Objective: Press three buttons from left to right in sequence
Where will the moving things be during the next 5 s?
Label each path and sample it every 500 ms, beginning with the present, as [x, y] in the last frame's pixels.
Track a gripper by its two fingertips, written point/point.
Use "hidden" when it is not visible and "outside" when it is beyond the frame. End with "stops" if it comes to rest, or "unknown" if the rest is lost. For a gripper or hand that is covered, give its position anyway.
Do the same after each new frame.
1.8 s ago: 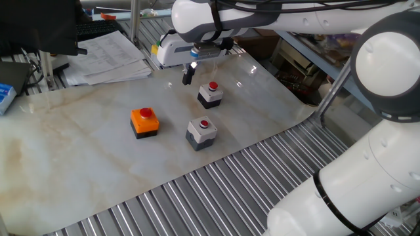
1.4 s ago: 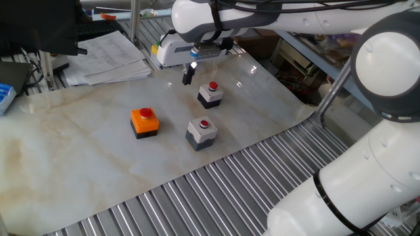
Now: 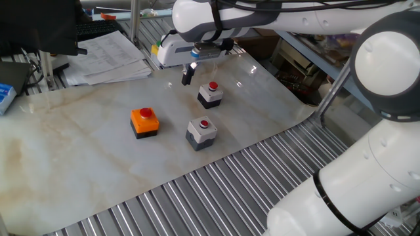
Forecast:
gripper: [186, 83]/[186, 83] [185, 82]/[185, 82] [186, 79]/[186, 79] [189, 75]/[189, 75] [193, 74]/[193, 74] [198, 73]/[198, 73] [202, 73]/[202, 73] [202, 79]/[202, 79] [203, 80]/[203, 80] [202, 83]/[202, 83] [200, 85]/[200, 85]

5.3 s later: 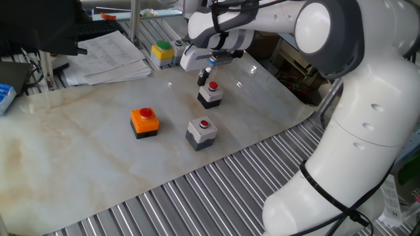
gripper: [200, 85]/[200, 85] [200, 85]/[200, 85] [201, 85]/[201, 85] [201, 85]/[201, 85] [201, 85]/[201, 85] [201, 85]/[201, 85] [203, 83]/[203, 83] [204, 81]/[204, 81] [205, 80]/[205, 80] [207, 78]/[207, 78] [209, 78]/[209, 78]

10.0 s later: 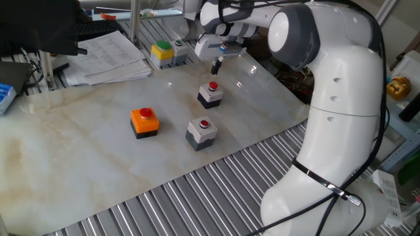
gripper: [213, 73]/[213, 73] [214, 74]/[214, 74] [214, 75]/[214, 75] [215, 79]/[215, 79] [215, 79]/[215, 79] [214, 81]/[214, 81] stops

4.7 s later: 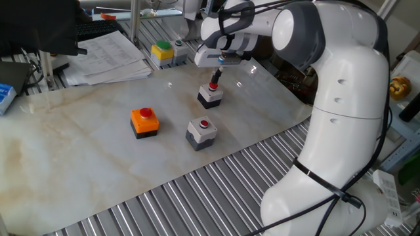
gripper: [214, 82]/[214, 82] [212, 82]/[212, 82] [212, 82]/[212, 82] [214, 79]/[214, 79] [219, 71]/[219, 71] [220, 79]/[220, 79] [221, 84]/[221, 84] [224, 92]/[224, 92] [224, 96]/[224, 96] [223, 101]/[223, 101] [225, 108]/[225, 108]

